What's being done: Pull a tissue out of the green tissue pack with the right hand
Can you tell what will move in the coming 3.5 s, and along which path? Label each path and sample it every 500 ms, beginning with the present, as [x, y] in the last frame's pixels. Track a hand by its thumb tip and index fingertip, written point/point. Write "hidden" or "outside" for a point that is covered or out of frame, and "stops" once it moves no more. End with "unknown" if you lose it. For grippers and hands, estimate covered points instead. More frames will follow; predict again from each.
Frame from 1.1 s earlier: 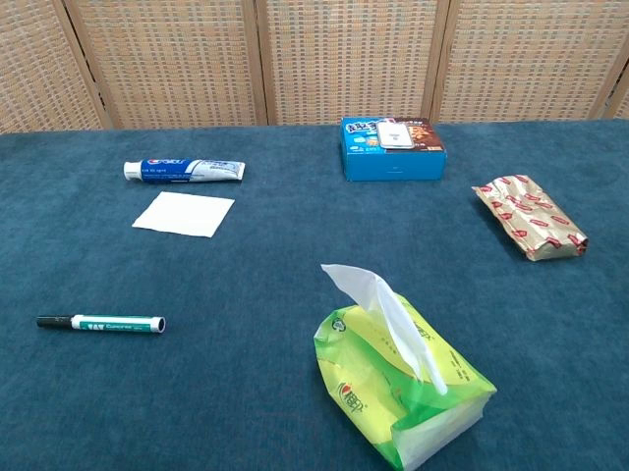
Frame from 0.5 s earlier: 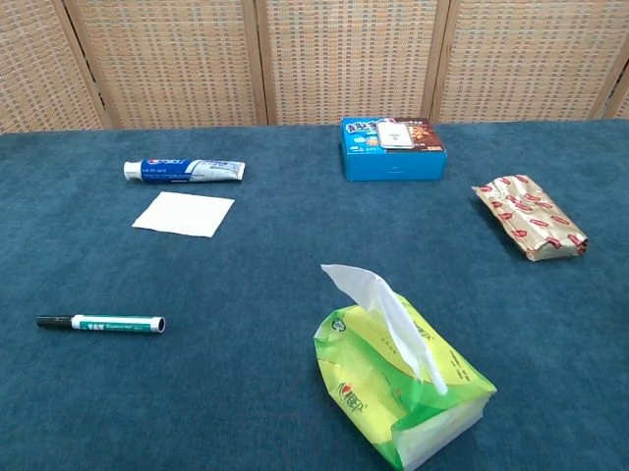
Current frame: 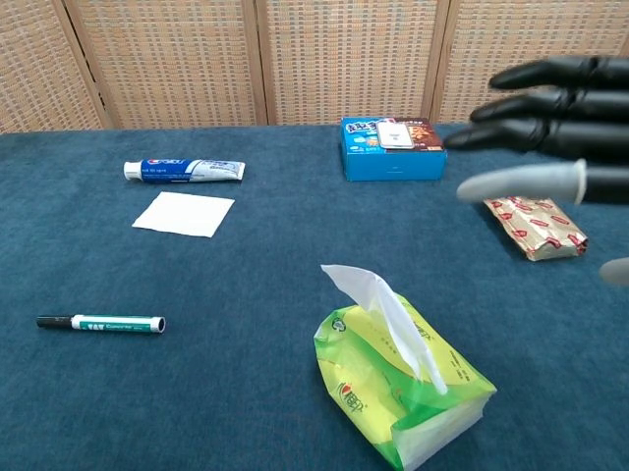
white tissue: [390, 319] [390, 319] [400, 318] [415, 316] [402, 245] [364, 83] [369, 154] [391, 219]
five-fingered robot hand: [602, 272]/[459, 192] [501, 342]/[361, 353] [449, 360]/[361, 381] [430, 358]/[407, 367] [390, 223]/[376, 227] [379, 38]/[365, 39] [379, 119]/[365, 114] [415, 152]/[338, 83]

